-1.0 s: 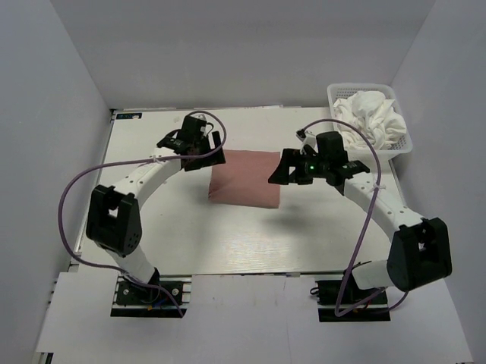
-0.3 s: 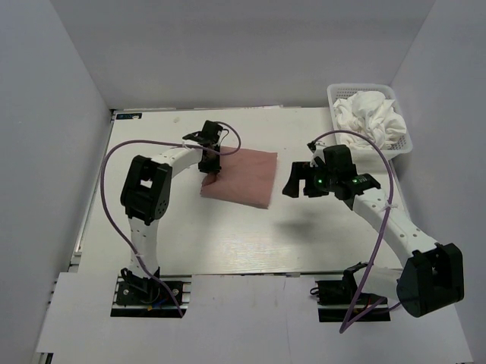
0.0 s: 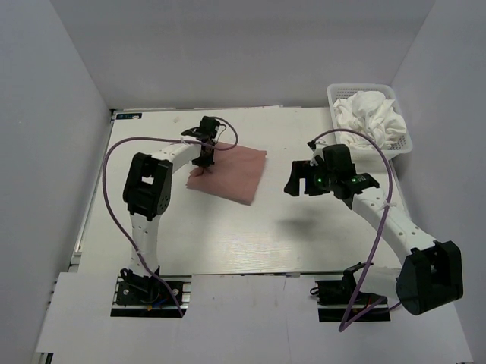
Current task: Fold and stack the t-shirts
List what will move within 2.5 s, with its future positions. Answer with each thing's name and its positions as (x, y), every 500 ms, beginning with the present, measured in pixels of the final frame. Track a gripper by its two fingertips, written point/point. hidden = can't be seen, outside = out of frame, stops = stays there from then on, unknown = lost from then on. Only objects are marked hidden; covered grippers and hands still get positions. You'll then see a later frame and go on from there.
folded pink t-shirt: (227, 173) (179, 151) (148, 140) (144, 138) stops
robot's left gripper: (201, 166)/(201, 166) (149, 143)/(149, 143) (121, 142)/(121, 142) (114, 136)/(121, 135) (97, 134)/(119, 128) (128, 162)/(149, 145)
robot's right gripper: (285, 189)/(305, 187) (282, 182)/(302, 180) (279, 168)/(299, 166) (277, 168)/(296, 167) (278, 162)/(298, 161) (297, 183)/(319, 184)

